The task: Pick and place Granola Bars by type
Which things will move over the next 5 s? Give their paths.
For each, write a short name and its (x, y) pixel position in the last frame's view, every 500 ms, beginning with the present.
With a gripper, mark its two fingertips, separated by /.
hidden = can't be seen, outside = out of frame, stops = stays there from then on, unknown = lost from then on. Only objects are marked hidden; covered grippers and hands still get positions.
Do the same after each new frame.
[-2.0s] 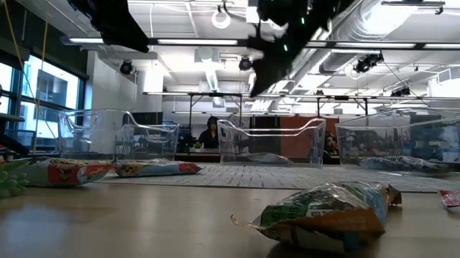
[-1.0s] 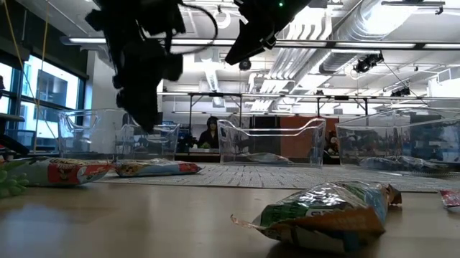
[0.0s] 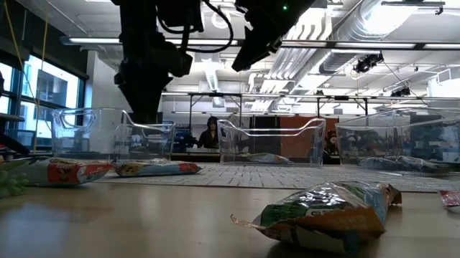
brown granola bar: (147, 164) (147, 164) (147, 164) (147, 163) (149, 161) (165, 163) (167, 164) (167, 159) (176, 149) (206, 108) (225, 108)
robot's left gripper: (144, 124)/(151, 124) (158, 142)/(150, 149) (154, 147)/(151, 154) (152, 159)/(150, 163) (153, 162)/(153, 163) (170, 144)/(170, 144) (168, 147)/(166, 148) (167, 168)/(160, 174) (165, 171)/(164, 171) (214, 99)/(214, 101) (265, 111)/(265, 113)
robot's right gripper: (234, 69)/(237, 69) (243, 76)/(244, 76) (242, 76)/(245, 76) (242, 76)/(245, 77) (242, 76)/(245, 77) (242, 76)/(245, 77) (242, 76)/(245, 77) (245, 78)/(247, 78) (244, 78)/(247, 78) (297, 81)/(300, 85) (331, 84)/(339, 84)

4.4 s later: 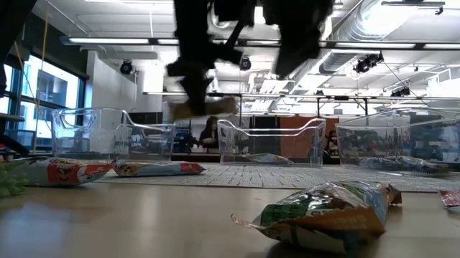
brown granola bar: (203, 108) (221, 108) (239, 109) (257, 109) (257, 148) stops
robot's left gripper: (202, 113)/(201, 114) (265, 100)/(265, 102) (264, 109)/(265, 112) (258, 110)/(259, 112) (254, 134)/(257, 138) (242, 95)/(245, 101) (211, 76)/(211, 75) (214, 60)/(216, 59) (218, 60)/(220, 57) (223, 54)/(225, 47) (220, 55)/(222, 48)
robot's right gripper: (279, 79)/(282, 83) (315, 78)/(323, 80) (320, 83)/(329, 79) (316, 77)/(324, 74) (301, 88)/(309, 86) (309, 54)/(316, 54) (371, 15)/(371, 24) outside outside outside outside

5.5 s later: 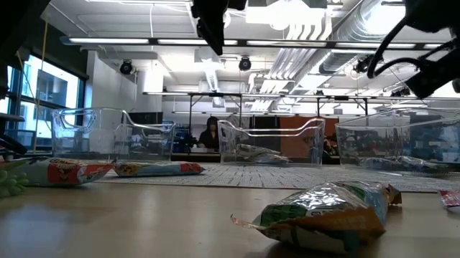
granola bar with red foil end: (454, 201) (454, 201) (454, 201) (454, 201) (395, 152) (315, 85) (274, 79) (269, 126) (274, 154) stops
clear plastic bin: (404, 141) (395, 143) stops
robot's left gripper: (219, 55)/(220, 47) (215, 55)/(216, 47) (214, 56)/(214, 47) (213, 56)/(214, 48) (213, 56)/(214, 47) (194, 26)/(194, 15) (188, 2)/outside (185, 4)/outside (178, 5)/outside (122, 40)/(128, 34) (78, 65)/(90, 63)
robot's right gripper: outside outside outside outside outside (375, 88)/(375, 88) (258, 71)/(258, 71) (273, 114)/(273, 114) (261, 102)/(266, 101) (253, 58)/(257, 59) (253, 57)/(258, 58)

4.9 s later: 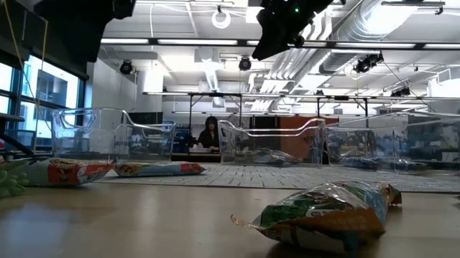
blue and brown granola bar: hidden hidden hidden hidden (63, 166) (75, 149) (105, 109) (195, 65) (232, 96) (243, 154) (239, 156)
robot's left gripper: (80, 64)/(92, 62) (69, 95)/(89, 92) (55, 138)/(78, 134) (64, 150)/(86, 144) (63, 168)/(85, 162) (66, 167)/(77, 164) (110, 110)/(110, 110) (196, 64)/(196, 64) (231, 96)/(231, 96) (238, 110)/(240, 108) (232, 52)/(231, 44)

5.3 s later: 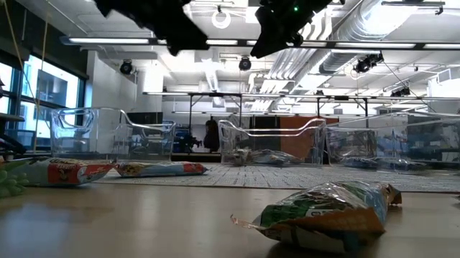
blue and red granola bar: (162, 169) (162, 169) (162, 169) (160, 165) (149, 144) (132, 113) (115, 82) (111, 123) (104, 152) (97, 158) (97, 158)
robot's left gripper: (209, 46)/(207, 38) (185, 81)/(183, 75) (170, 153)/(173, 156) (165, 161)/(170, 163) (164, 173)/(166, 174) (151, 93)/(151, 95) (116, 70)/(117, 71) (117, 126)/(118, 127) (127, 121)/(130, 122) (138, 71)/(129, 58) (95, 77)/(65, 64)
robot's right gripper: (252, 55)/(256, 56) (251, 54)/(256, 55) (251, 54)/(255, 55) (251, 54)/(255, 55) (251, 54)/(255, 55) (251, 54)/(255, 55) (251, 54)/(255, 55) (251, 54)/(255, 55) (251, 54)/(255, 55) (248, 48)/(253, 50) (245, 44)/(250, 46)

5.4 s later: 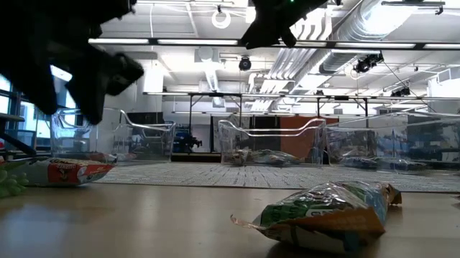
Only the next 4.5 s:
red and pale blue Chewy granola bar: (56, 172) (56, 172) (56, 172) (55, 172) (52, 168) (80, 118) (121, 91) (128, 119) (119, 138) (111, 157)
robot's left gripper: (94, 119)/(53, 110) (133, 129)/(108, 126) (121, 145)/(88, 136) (95, 165)/(56, 152) (85, 188)/(58, 181) (110, 121)/(105, 121) (138, 96)/(136, 96) (129, 130)/(130, 130) (125, 139)/(126, 141) (133, 112)/(134, 112)
robot's right gripper: (241, 42)/(246, 46) (243, 51)/(248, 54) (245, 54)/(249, 58) (245, 54)/(249, 58) (245, 54)/(249, 58) (245, 55)/(250, 58) (247, 58)/(250, 61) (244, 52)/(246, 54) (242, 31)/(240, 34) (287, 44)/(268, 54)

